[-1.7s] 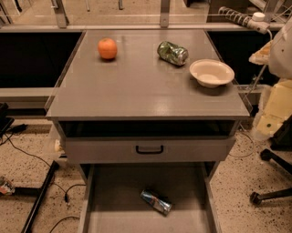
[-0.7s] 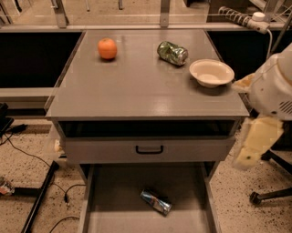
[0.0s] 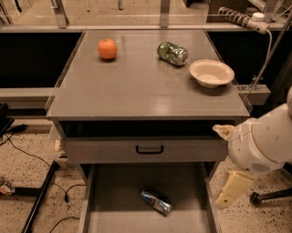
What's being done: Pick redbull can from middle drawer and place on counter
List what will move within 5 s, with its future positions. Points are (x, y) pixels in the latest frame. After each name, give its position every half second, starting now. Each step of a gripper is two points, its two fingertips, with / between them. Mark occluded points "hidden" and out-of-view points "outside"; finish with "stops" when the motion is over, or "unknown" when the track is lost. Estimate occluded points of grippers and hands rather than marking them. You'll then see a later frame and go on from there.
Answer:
robot gripper with yellow fingers: (213, 127)/(219, 206) (210, 135)/(210, 210) (201, 146)/(198, 217) (192, 157)/(187, 223) (188, 167)/(182, 225) (185, 174)/(178, 227) (183, 175)/(174, 227) (179, 177)/(167, 226) (174, 181)/(159, 228) (170, 185)/(153, 229) (168, 187)/(149, 229)

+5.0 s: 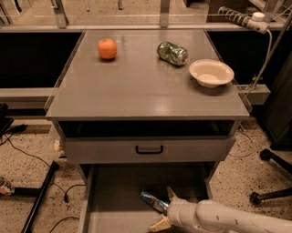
blue and silver Red Bull can: (156, 202) (155, 202) (154, 203) (154, 203) (157, 199) (163, 195) (171, 184) (181, 167) (186, 157) (189, 152) (194, 142)
robot gripper with yellow fingers: (168, 187)/(149, 229) (164, 191)/(150, 223) (161, 195)/(151, 217) (159, 197)/(152, 212) (163, 193)/(156, 209) (168, 188)/(162, 205) (176, 177)/(171, 195) (186, 159)/(182, 179) (192, 148)/(188, 170) (194, 142)/(191, 166) (199, 130)/(196, 156)

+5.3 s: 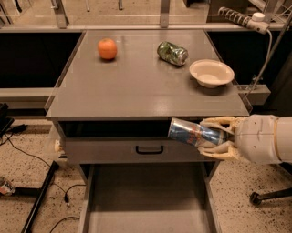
blue and silver Red Bull can: (197, 135) (185, 118) (167, 96) (152, 84) (151, 77) (153, 74) (152, 75) (151, 76) (151, 77) (151, 78) (154, 81)
robot gripper with yellow fingers: (201, 122)/(198, 150) (190, 106)/(188, 131) (173, 85)/(172, 108) (158, 75)/(156, 96) (158, 71)/(153, 90) (161, 70)/(154, 87) (160, 71)/(151, 86) (160, 71)/(151, 86) (159, 71)/(150, 86) (163, 69)/(149, 91) (172, 61)/(147, 102)

